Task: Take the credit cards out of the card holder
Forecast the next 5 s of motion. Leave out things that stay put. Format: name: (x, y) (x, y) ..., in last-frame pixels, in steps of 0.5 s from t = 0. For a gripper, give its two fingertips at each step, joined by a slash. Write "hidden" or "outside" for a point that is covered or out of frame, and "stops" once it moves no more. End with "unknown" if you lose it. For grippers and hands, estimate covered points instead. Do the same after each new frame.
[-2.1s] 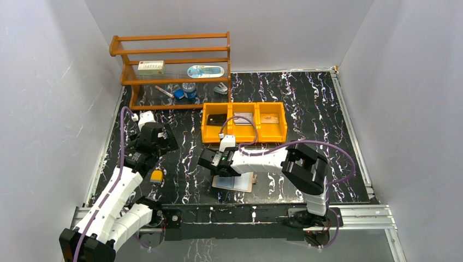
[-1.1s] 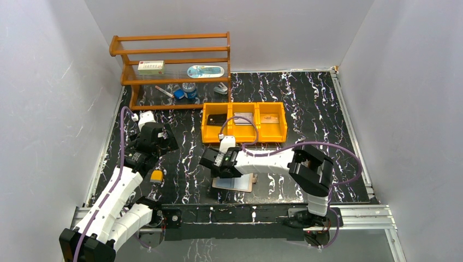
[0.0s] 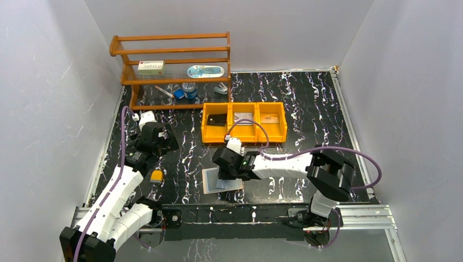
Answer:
robot's left gripper: (150, 149)/(172, 141) (180, 149)/(197, 146) (214, 167)/(226, 166) (220, 176)/(233, 175) (224, 179)/(235, 177) (228, 179)/(238, 177) (235, 181)/(244, 179) (227, 169)/(240, 169) (206, 171)/(220, 169) (177, 172)/(196, 164) (169, 174)/(189, 164)
robot's right gripper: (219, 175)/(223, 175) (226, 174)/(229, 175) (227, 173)/(230, 175) (228, 173)/(231, 175) (228, 172)/(232, 175) (231, 168)/(239, 174) (247, 159)/(257, 166) (247, 162)/(257, 169) (234, 168)/(242, 171) (215, 169)/(229, 169) (213, 176)/(229, 173)

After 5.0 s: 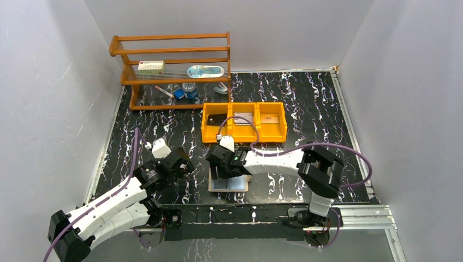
robot's left gripper: (170, 174)/(189, 164) (169, 174)/(188, 163) (177, 171)/(197, 163) (201, 170)/(217, 167) (215, 180)/(224, 178) (220, 183)/(226, 182) (225, 180)/(230, 180) (230, 177)/(236, 178) (218, 172)/(227, 172) (198, 170)/(213, 166) (204, 168)/(216, 166)
robot's right gripper: (215, 176)/(230, 173) (215, 177)/(229, 174) (216, 175)/(228, 174) (219, 172)/(228, 174) (218, 171)/(227, 174) (218, 171)/(227, 174) (221, 169)/(233, 174) (237, 157)/(251, 164) (238, 162)/(249, 168) (228, 169)/(237, 173) (222, 174)/(229, 177)

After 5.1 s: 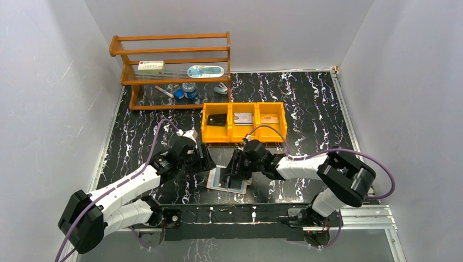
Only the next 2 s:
robot's left gripper: (202, 168)/(215, 165) (213, 173)/(222, 172) (215, 178)/(221, 178) stops

